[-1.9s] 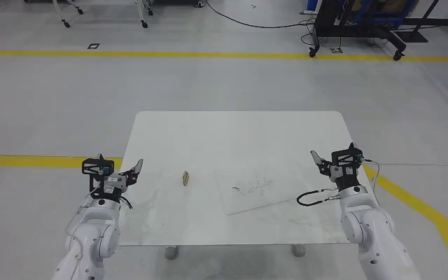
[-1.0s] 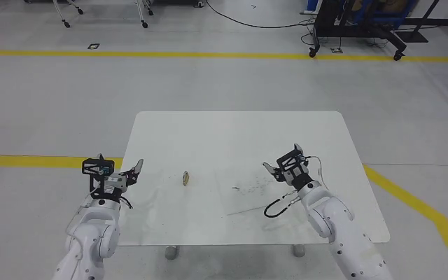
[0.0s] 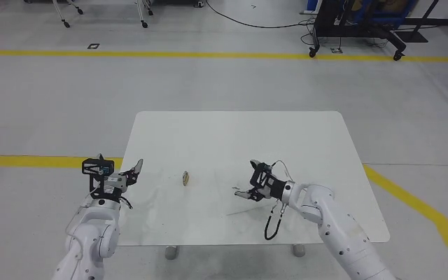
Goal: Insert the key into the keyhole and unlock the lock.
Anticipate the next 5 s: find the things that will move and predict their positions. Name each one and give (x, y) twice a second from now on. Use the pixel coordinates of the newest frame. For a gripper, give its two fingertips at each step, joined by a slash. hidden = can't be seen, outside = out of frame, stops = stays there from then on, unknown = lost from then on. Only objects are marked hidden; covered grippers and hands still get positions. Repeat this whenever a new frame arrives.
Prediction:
small silver key: (236, 188) hidden hidden hidden hidden (242, 182) hidden (253, 169) (255, 169) (254, 161) (250, 151)
clear plastic sheet: (254, 185) (254, 185) (254, 186) (256, 185) (257, 185) (258, 184) (262, 181) (265, 179) stops
robot's left gripper: (101, 156)/(146, 161) (101, 156)/(146, 161) (101, 156)/(146, 161) (101, 156)/(146, 161) (101, 156)/(146, 161) (188, 140)/(221, 168) (222, 144)/(241, 176) (226, 146)/(239, 177) (183, 117)/(217, 141) (186, 124)/(218, 142) (204, 127)/(226, 147)
robot's right gripper: (235, 196)/(251, 161) (233, 199)/(238, 181) (232, 191)/(232, 187) (231, 182)/(232, 182) (233, 179)/(233, 179) (236, 177)/(237, 177) (245, 178)/(245, 177) (248, 171)/(249, 171) (255, 166)/(255, 166) (253, 157)/(253, 157) (252, 147)/(253, 146)

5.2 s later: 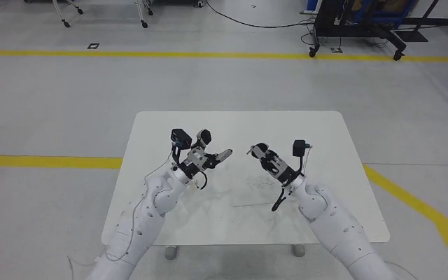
small silver key: (249, 151) (245, 143) (235, 146) stops
robot's left gripper: (208, 132)/(232, 153) (221, 141)/(229, 151) (232, 145)/(235, 149) (233, 145)/(234, 146) (232, 145)/(232, 145) (232, 146)/(232, 146) (232, 146)/(232, 146) (231, 145)/(236, 150) (228, 148)/(238, 157) (236, 150)/(237, 150) (234, 148)/(234, 148)
robot's right gripper: (253, 146)/(253, 146) (251, 138)/(251, 138) (240, 141)/(240, 141) (235, 142)/(235, 142) stops

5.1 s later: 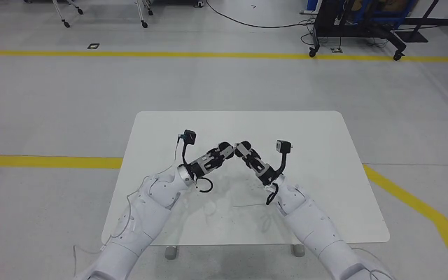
small silver key: (234, 148) (233, 147) (232, 147) (234, 154) (240, 173) (242, 182) (245, 182) (256, 174) (268, 167) stops
robot's left gripper: (233, 147)/(233, 147) (233, 146)/(233, 146) (230, 145)/(230, 146) (231, 149)/(231, 149) (238, 172)/(238, 172) (242, 181)/(243, 181) (242, 180)/(242, 181) (236, 173)/(241, 180) (210, 151)/(229, 171) (168, 181)/(193, 202) (181, 173)/(200, 187)
robot's right gripper: (237, 144)/(237, 144) (236, 145)/(236, 145) (245, 143)/(243, 141) (243, 151)/(245, 145) (249, 176)/(246, 173) (243, 185)/(242, 183) (242, 184)/(242, 184) (266, 169)/(266, 169) (270, 167)/(270, 167) stops

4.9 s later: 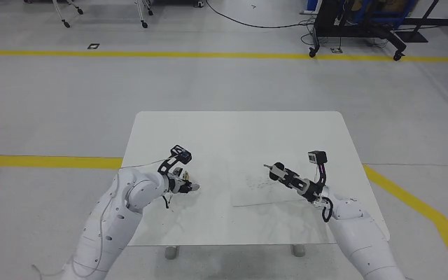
small silver key: (268, 167) (268, 167) (268, 167) (268, 167) (267, 165) (259, 159) (251, 153) (243, 151) (235, 152) (226, 158) (226, 157)
brass padlock: (186, 178) (186, 177) (197, 172) (208, 168) (218, 163) (218, 158) (218, 153) (217, 150) stops
robot's left gripper: (180, 174)/(201, 189) (180, 176)/(194, 185) (187, 175)/(193, 180) (190, 177)/(190, 177) (215, 164)/(215, 164) (215, 149)/(215, 149) (216, 147)/(216, 146) stops
robot's right gripper: (270, 167)/(270, 167) (270, 167)/(270, 167) (270, 167)/(270, 167) (270, 167)/(270, 167) (270, 167)/(270, 167) (260, 158)/(260, 158) (252, 151)/(252, 151) (236, 155)/(236, 156) (235, 152)/(235, 152) (230, 157)/(230, 157) (227, 156)/(227, 156)

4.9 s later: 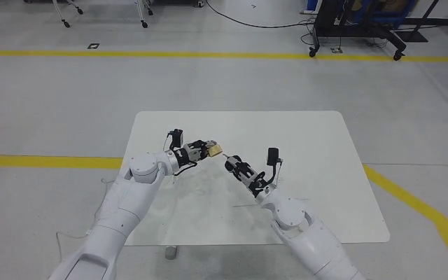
robot's left gripper: (216, 143)/(216, 143) (217, 144)/(217, 143) (219, 146)/(219, 146) (217, 143)/(217, 143) (215, 138)/(215, 138) (217, 140)/(217, 140) (218, 142)/(218, 141) (218, 142)/(218, 142) (217, 141)/(217, 141) (220, 146)/(220, 146) (223, 150)/(223, 150)
robot's right gripper: (228, 157)/(228, 157) (224, 157)/(224, 157) (224, 158)/(224, 158) (226, 154)/(226, 154) (224, 151)/(224, 151) (226, 149)/(226, 149) (220, 150)/(221, 150) (227, 148)/(227, 148) (223, 153)/(224, 153) (227, 162)/(227, 162) (224, 165)/(224, 165)

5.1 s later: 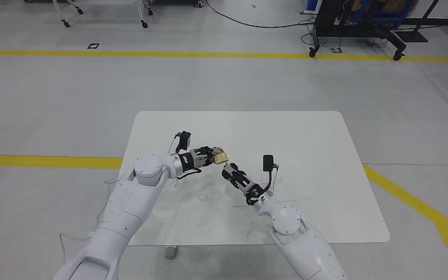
robot's left gripper: (223, 151)/(223, 150) (223, 149)/(223, 149) (224, 151)/(224, 151) (225, 152)/(225, 152) (221, 147)/(221, 147) (221, 153)/(221, 153) (225, 152)/(225, 152) (222, 141)/(222, 141) (224, 143)/(224, 143) (225, 145)/(225, 145) (226, 147)/(226, 147)
robot's right gripper: (224, 165)/(225, 165) (224, 168)/(224, 168) (224, 167)/(224, 167) (228, 162)/(228, 163) (230, 156)/(234, 170) (265, 144)/(246, 154) (248, 138)/(227, 153) (256, 144)/(227, 163) (235, 148)/(217, 167) (226, 152)/(216, 163) (223, 157)/(222, 157)

